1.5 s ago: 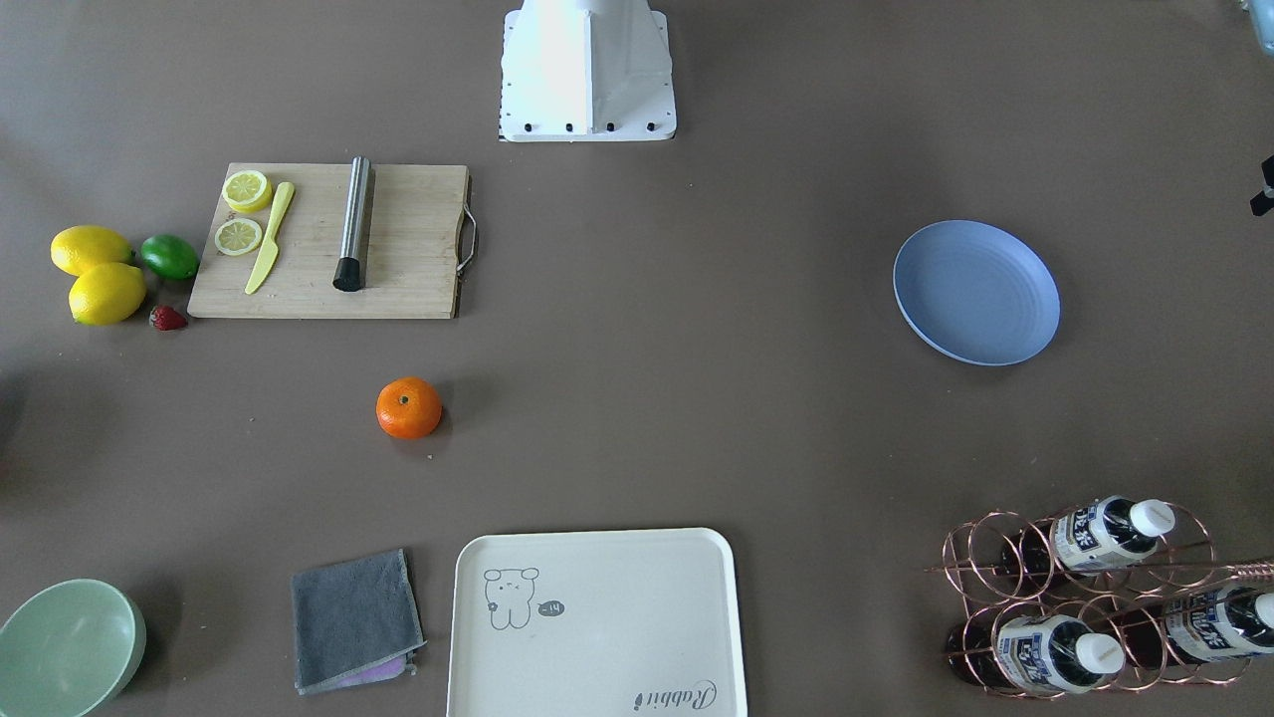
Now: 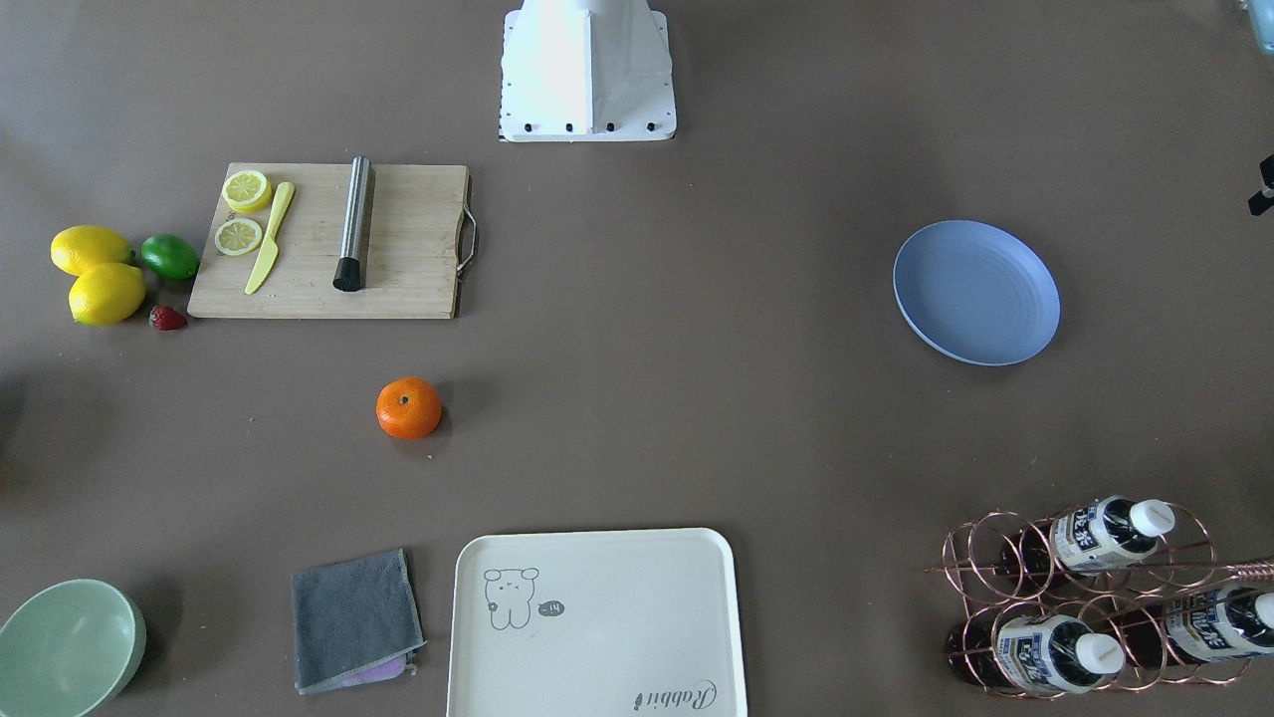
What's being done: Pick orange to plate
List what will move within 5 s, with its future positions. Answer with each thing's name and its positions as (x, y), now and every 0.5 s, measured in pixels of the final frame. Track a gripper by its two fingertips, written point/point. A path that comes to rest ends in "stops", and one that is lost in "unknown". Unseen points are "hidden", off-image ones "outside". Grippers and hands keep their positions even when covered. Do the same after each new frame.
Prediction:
blue plate: (975, 293) (975, 293) (975, 293) (975, 293) (975, 293) (967, 297) (958, 302) (949, 306) (821, 308) (676, 309) (637, 304)
robot's left gripper: outside/(1257, 209) outside/(1256, 209) outside/(1254, 211) (1272, 255)/(1200, 244) (1149, 286)/(1086, 276) (1094, 304)/(1037, 294) (1067, 317)/(1032, 311) (1034, 311)/(1032, 310) (939, 318)/(937, 317) (768, 301)/(766, 301) (677, 281)/(675, 281)
robot's right gripper: outside outside outside outside outside outside outside outside outside (45, 309)/outside (227, 343)/(150, 355)

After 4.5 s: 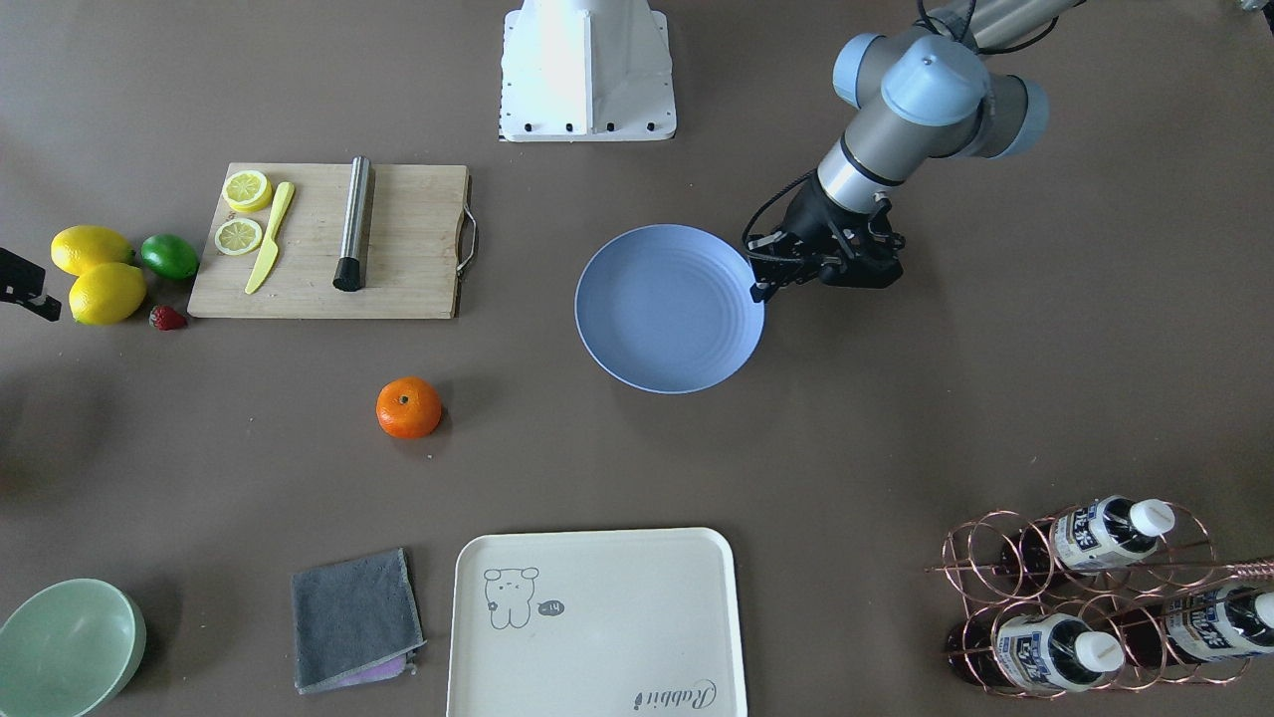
blue plate: (669, 309) (636, 304) (603, 299) (587, 297) stops
orange: (408, 408) (408, 408) (408, 408) (408, 408) (408, 408) (408, 408) (482, 345) (564, 276) (583, 274) (586, 278) (585, 285)
robot's left gripper: (761, 299)/(759, 299) (675, 281)/(673, 281) (671, 287)/(667, 287) (687, 287)/(651, 286) (697, 285)/(644, 284) (703, 291)/(649, 291) (729, 303)/(673, 302) (838, 318)/(774, 314) (864, 321)/(799, 317) stops
robot's right gripper: (54, 312)/outside (236, 343)/(159, 356) (356, 346)/(282, 355) (412, 373)/(339, 377) (438, 397)/(366, 400) (441, 413)/(376, 416) (474, 389)/(416, 391) (602, 274)/(546, 274) (622, 273)/(569, 272) (614, 292)/(562, 290) (613, 292)/(560, 290)

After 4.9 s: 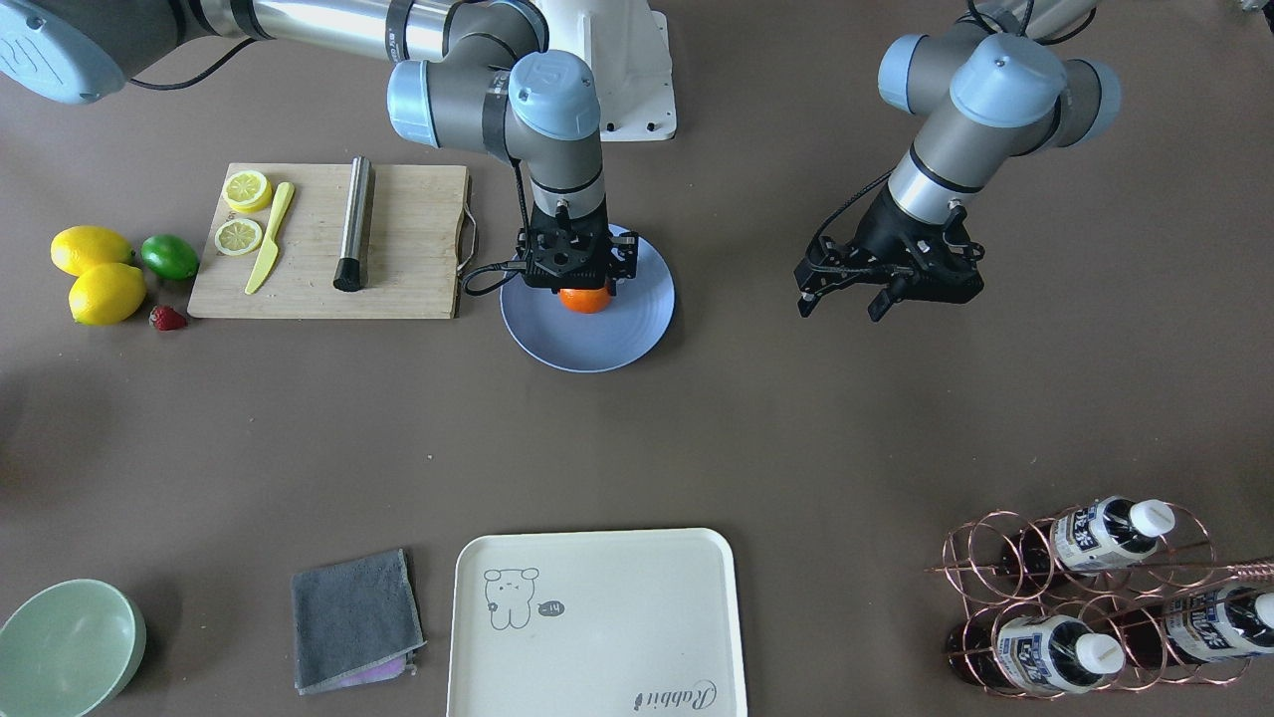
robot's left gripper: (868, 317)/(803, 312) (870, 314)/(805, 309) (1013, 313)/(945, 305) (1243, 286)/(1176, 280) outside/(1222, 276) outside/(1225, 267) outside/(1227, 278) outside/(1212, 309) (1272, 308)/(1202, 301) (1272, 298)/(1202, 290) (1272, 299)/(1200, 289)
robot's right gripper: (613, 292)/(561, 291) (605, 289)/(535, 287) (397, 341)/(314, 343) (40, 357)/outside outside outside outside stops

